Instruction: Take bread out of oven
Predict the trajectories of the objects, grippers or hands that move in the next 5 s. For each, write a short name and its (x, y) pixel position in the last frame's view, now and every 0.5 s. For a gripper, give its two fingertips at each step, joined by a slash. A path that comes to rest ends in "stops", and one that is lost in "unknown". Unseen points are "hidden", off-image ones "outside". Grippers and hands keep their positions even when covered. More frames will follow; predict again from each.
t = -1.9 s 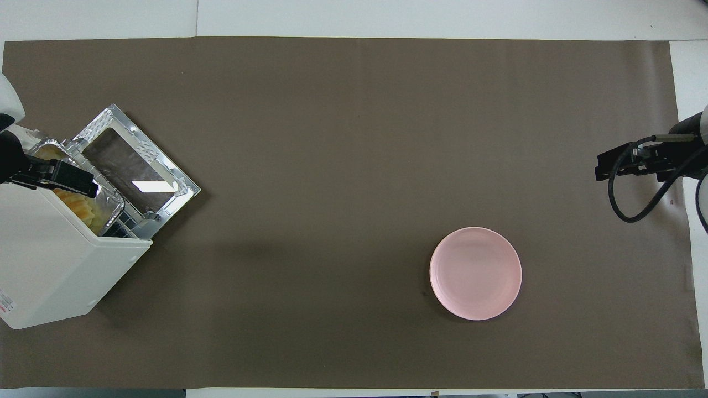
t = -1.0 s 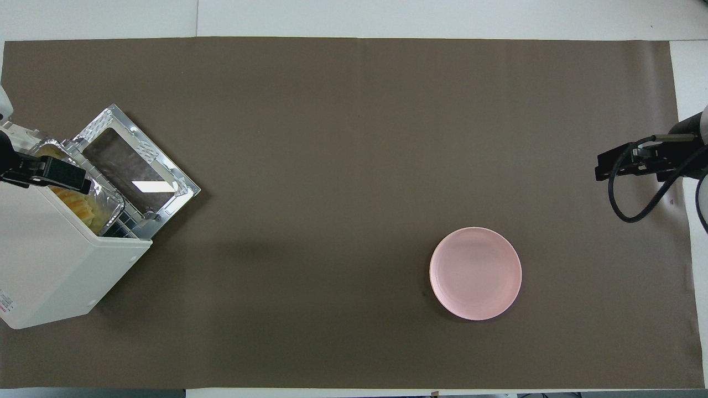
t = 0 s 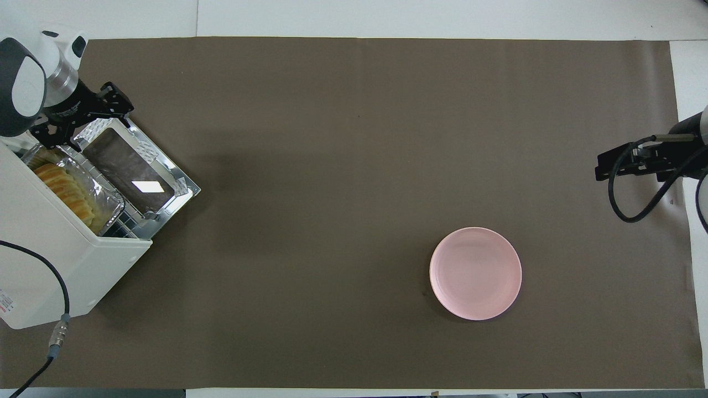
aluminium foil tray: (72, 192) (72, 192) (75, 190) (95, 181) (184, 179) (301, 194) (344, 199) (350, 207) stops
yellow ridged bread roll: (66, 193) (66, 193) (69, 191) (88, 181) (177, 175) hidden (337, 191) hidden (345, 202) stops
robot's left gripper: (116, 125)/(73, 151) (117, 145)/(79, 173) (123, 160)/(92, 184) (109, 167)/(108, 168) (213, 138)/(212, 139) (351, 188)/(350, 188) (379, 207)/(375, 207) (392, 195)/(355, 198) (253, 164)/(203, 169) (120, 178)/(66, 185) (104, 218)/(46, 223)
robot's right gripper: (656, 176)/(599, 175) (656, 176)/(599, 175) (656, 176)/(599, 175) (656, 176)/(599, 175) (656, 176)/(599, 175) (656, 176)/(599, 175) (656, 176)/(599, 175) (656, 176)/(599, 175) (656, 176)/(599, 175) (655, 176)/(598, 176) (601, 164)/(546, 170)

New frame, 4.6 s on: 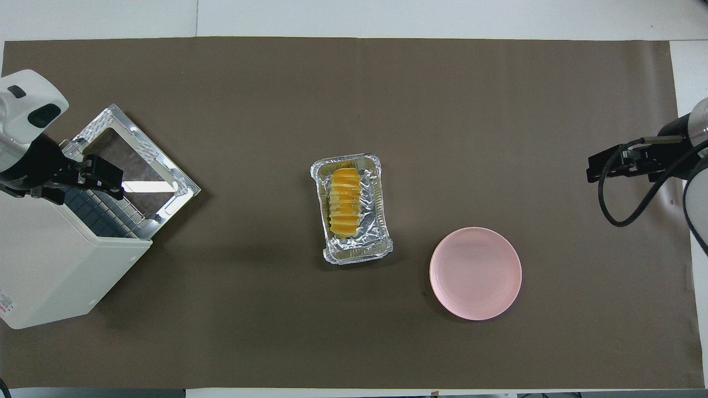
aluminium foil tray: (352, 209) (352, 209) (352, 209) (352, 209) (352, 209) (352, 209) (352, 209) (354, 204) (382, 182) (490, 149) (491, 161)
yellow ridged bread roll: (345, 202) (345, 202) (345, 202) (345, 202) (345, 202) (345, 202) (345, 202) (349, 196) (377, 174) (478, 145) (480, 156)
robot's left gripper: (117, 191)/(61, 196) (104, 224)/(46, 229) (106, 214)/(49, 220) (110, 213)/(52, 215) (102, 209)/(43, 211) stops
robot's right gripper: (649, 176)/(592, 177) (572, 163)/(518, 170) (464, 169)/(416, 176) (416, 177)/(373, 182) (407, 189)/(366, 192) (406, 207)/(367, 206) (396, 222)/(368, 221) (383, 221)/(382, 221) (460, 179)/(459, 179) (518, 176)/(517, 176) (514, 188)/(513, 188)

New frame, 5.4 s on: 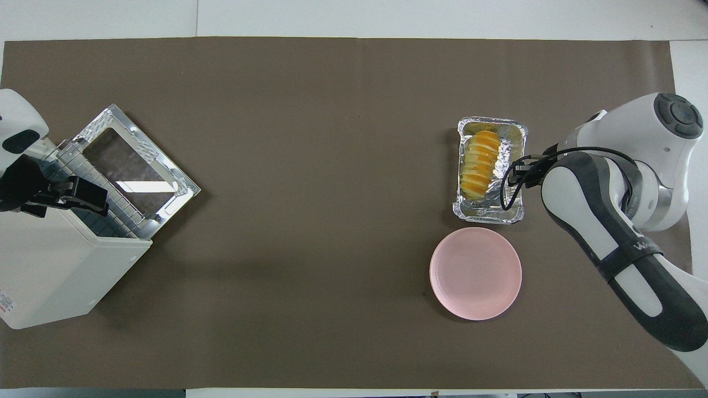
yellow ridged bread roll: (480, 165) (480, 165) (480, 165) (480, 165) (480, 165) (480, 165) (481, 165) (480, 166) (481, 160) (493, 165) (524, 216)
robot's right gripper: (523, 183)/(508, 182) (518, 168)/(480, 166) (501, 166)/(463, 160) (499, 167)/(463, 161) (500, 174)/(465, 168) (502, 179)/(470, 172) (495, 180)/(475, 176) (482, 179)/(480, 178) (481, 172)/(480, 172) (498, 174)/(496, 173) (542, 248)/(540, 248)

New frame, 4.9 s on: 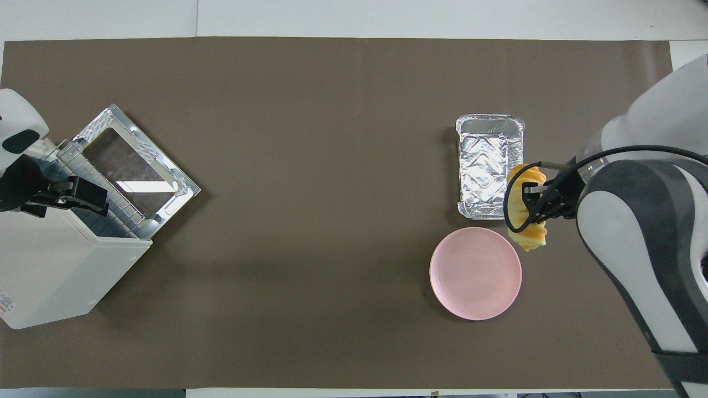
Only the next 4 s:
yellow ridged bread roll: (527, 208) (514, 251) (488, 276) (480, 279) stops
robot's right gripper: (538, 230)/(536, 230) (525, 288)/(523, 287) (492, 288)/(490, 288) (482, 291)/(480, 291) (482, 293)/(478, 292) (504, 272)/(475, 269) (572, 218)/(520, 213) (651, 191)/(590, 188) (665, 198)/(605, 192)

